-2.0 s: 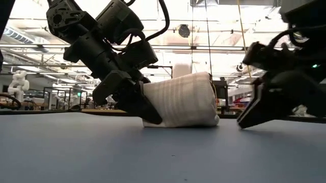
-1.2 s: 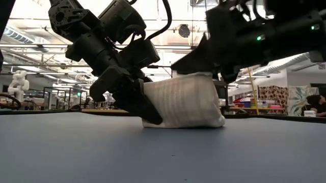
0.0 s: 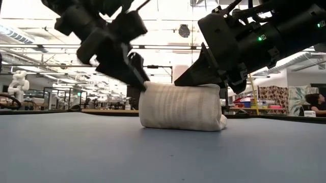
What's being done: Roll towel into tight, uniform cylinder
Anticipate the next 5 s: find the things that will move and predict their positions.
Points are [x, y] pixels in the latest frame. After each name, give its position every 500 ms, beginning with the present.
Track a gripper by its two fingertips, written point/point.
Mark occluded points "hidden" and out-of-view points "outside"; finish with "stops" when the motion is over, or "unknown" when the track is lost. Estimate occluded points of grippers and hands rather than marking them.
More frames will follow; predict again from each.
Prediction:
cream striped towel: [181, 107] [181, 107] [183, 106] [185, 105] [186, 105] [185, 106] [185, 106] [186, 107] [188, 107] [191, 107] [192, 107]
robot's left gripper: [153, 89]/[143, 90] [169, 90]/[162, 95] [172, 102]/[165, 105] [170, 106]/[163, 103] [170, 106]/[164, 104] [174, 86]/[169, 90] [170, 79]/[157, 92] [177, 91]/[164, 109] [177, 97]/[161, 115] [181, 97]/[167, 112] [185, 95]/[173, 106]
robot's right gripper: [180, 103]/[186, 105] [181, 104]/[186, 105] [185, 95]/[190, 95] [194, 80]/[200, 75] [186, 102]/[197, 97] [191, 113]/[203, 111] [192, 115]/[204, 114] [193, 117]/[205, 116] [192, 113]/[202, 102] [195, 113]/[205, 101] [194, 111]/[208, 112]

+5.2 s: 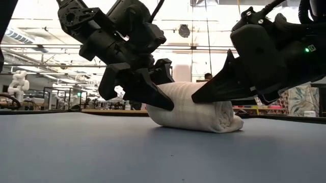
cream striped towel: [193, 107] [187, 106] [175, 106] [150, 105] [146, 104] [148, 104] [150, 104] [151, 103] [151, 103] [150, 102] [148, 101]
robot's left gripper: [183, 99]/[171, 107] [172, 86]/[161, 93] [165, 88]/[146, 93] [144, 101]/[125, 105] [132, 74]/[115, 74] [137, 89]/[118, 95] [134, 103]/[120, 111] [130, 106]/[117, 112] [131, 105]/[119, 111] [132, 103]/[120, 109] [131, 97]/[119, 100]
robot's right gripper: [194, 110]/[208, 113] [192, 111]/[203, 114] [189, 116]/[197, 111] [160, 110]/[165, 104] [159, 104]/[167, 107] [161, 106]/[168, 108] [162, 106]/[169, 107] [210, 93]/[210, 92] [203, 119]/[204, 119] [194, 132]/[194, 132] [191, 132]/[191, 132]

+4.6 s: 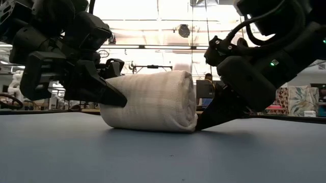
robot's left gripper: [132, 100]/[121, 105] [131, 97]/[120, 100] [131, 97]/[120, 99] [132, 97]/[121, 98] [131, 97]/[120, 99] [131, 98]/[120, 101] [131, 98]/[119, 101] [137, 94]/[127, 99] [138, 67]/[119, 79] [138, 64]/[111, 83] [147, 86]/[122, 109]
robot's right gripper: [192, 132]/[192, 132] [190, 131]/[190, 131] [204, 100]/[208, 100] [165, 75]/[182, 82] [145, 98]/[162, 96] [148, 107]/[167, 100] [142, 103]/[164, 97] [152, 108]/[169, 112] [152, 108]/[170, 116] [152, 107]/[171, 118] [152, 108]/[170, 120]

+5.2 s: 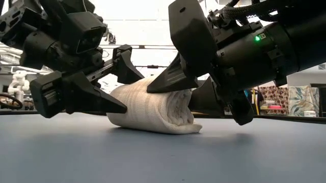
cream striped towel: [152, 106] [152, 106] [157, 103] [158, 102] [159, 102] [161, 105] [162, 105] [163, 106] [163, 106] [168, 107] [172, 108]
robot's left gripper: [146, 94]/[119, 118] [145, 98]/[112, 120] [145, 99]/[111, 118] [147, 97]/[113, 115] [147, 94]/[111, 113] [150, 89]/[118, 109] [154, 82]/[126, 101] [155, 50]/[132, 57] [152, 58]/[143, 59] [165, 84]/[164, 84] [170, 100]/[170, 100]
robot's right gripper: [151, 106]/[170, 119] [151, 107]/[169, 116] [171, 93]/[189, 93] [159, 30]/[179, 45] [153, 60]/[154, 61] [168, 86]/[168, 86] [174, 92]/[174, 92] [176, 97]/[176, 97] [177, 100]/[177, 100] [179, 102]/[179, 102] [179, 102]/[179, 102]

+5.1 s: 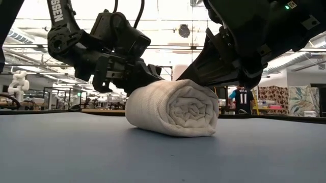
robot's left gripper: [170, 101]/[169, 101] [167, 105]/[167, 105] [168, 105]/[167, 106] [168, 104]/[167, 104] [169, 79]/[169, 79] [166, 51]/[165, 51] [162, 87]/[161, 87] [161, 91]/[160, 91] [167, 77]/[167, 77] [165, 96]/[165, 96] [165, 97]/[164, 97]
robot's right gripper: [179, 102]/[179, 102] [180, 95]/[180, 95] [174, 92]/[174, 92] [176, 114]/[176, 114] [177, 114]/[177, 114] [176, 113]/[176, 113] [177, 114]/[177, 114] [177, 109]/[177, 109] [178, 109]/[178, 109] [178, 109]/[178, 109] [177, 80]/[177, 80]

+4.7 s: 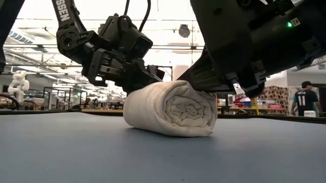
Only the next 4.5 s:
robot's left gripper: [165, 96]/[164, 96] [165, 97]/[164, 97] [166, 93]/[165, 93] [166, 76]/[165, 76] [156, 94]/[155, 94] [156, 94]/[155, 93] [161, 74]/[160, 74] [168, 39]/[167, 38] [164, 24]/[164, 23] [156, 29]/[156, 29]
robot's right gripper: [178, 108]/[178, 108] [168, 74]/[168, 74] [160, 101]/[160, 101] [160, 103]/[160, 103] [161, 105]/[161, 105] [161, 99]/[161, 99] [159, 73]/[159, 73] [177, 24]/[177, 24] [207, 3]/[207, 3] [227, 13]/[227, 13]

